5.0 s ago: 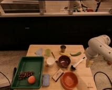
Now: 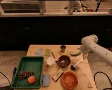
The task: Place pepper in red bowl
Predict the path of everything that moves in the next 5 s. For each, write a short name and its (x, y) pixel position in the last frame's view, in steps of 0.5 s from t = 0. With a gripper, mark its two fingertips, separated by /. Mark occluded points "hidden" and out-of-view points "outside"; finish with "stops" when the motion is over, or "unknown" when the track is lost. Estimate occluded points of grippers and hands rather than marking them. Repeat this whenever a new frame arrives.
robot's right gripper: (83, 57)/(77, 48) (83, 57)/(77, 48) (83, 58)/(77, 49) (83, 59)/(77, 50) (82, 57)/(76, 49) (81, 57)/(76, 48) (80, 57)/(75, 48) (79, 58)/(75, 48) (77, 57)/(74, 47) (76, 57)/(74, 47) (75, 57)/(73, 48)

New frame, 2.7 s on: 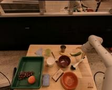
green pepper: (76, 54) (76, 54) (76, 54) (76, 54) (76, 54) (76, 54) (76, 54) (76, 54) (77, 54) (77, 54) (78, 55)
robot's right gripper: (80, 57)/(75, 48) (79, 57)/(75, 48) (78, 57)/(75, 48) (77, 57)/(74, 47) (76, 57)/(74, 47) (75, 57)/(73, 48) (75, 58)/(73, 49) (75, 58)/(73, 50) (74, 56)/(74, 52) (74, 54)/(74, 54) (75, 53)/(75, 52)

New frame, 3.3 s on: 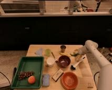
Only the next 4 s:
green pepper: (76, 54) (76, 54) (77, 54) (78, 54) (78, 55) (79, 55) (80, 55) (81, 55) (81, 55)
robot's right gripper: (75, 58)/(73, 50) (75, 57)/(73, 52) (74, 54)/(74, 54) (75, 53)/(75, 53) (76, 53)/(76, 52) (77, 52)/(77, 52) (79, 53)/(78, 52) (80, 54)/(79, 53) (80, 54)/(79, 53)

